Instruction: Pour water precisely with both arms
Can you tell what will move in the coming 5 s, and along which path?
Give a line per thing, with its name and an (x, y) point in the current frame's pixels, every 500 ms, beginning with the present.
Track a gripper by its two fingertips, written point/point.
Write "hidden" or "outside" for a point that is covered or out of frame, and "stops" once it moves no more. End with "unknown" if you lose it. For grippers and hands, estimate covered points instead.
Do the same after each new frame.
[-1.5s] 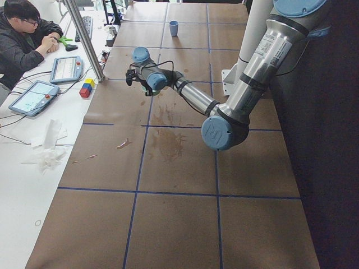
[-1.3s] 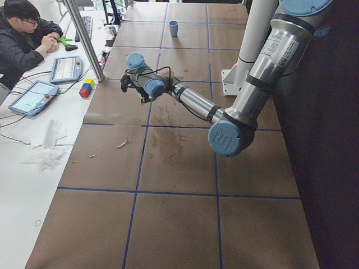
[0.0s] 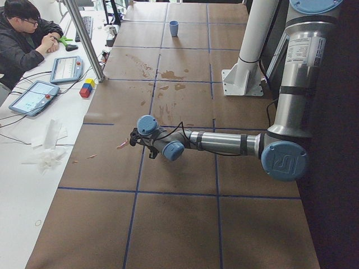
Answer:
robot's left gripper: (157, 151)/(158, 150) (158, 157)/(158, 157) (161, 157)/(161, 157) (162, 157)/(163, 157) (161, 159)/(163, 152) (154, 160)/(159, 145) (144, 169)/(151, 153) (144, 180)/(150, 161) (150, 187)/(155, 167) (152, 191)/(157, 171) (151, 194)/(156, 175)

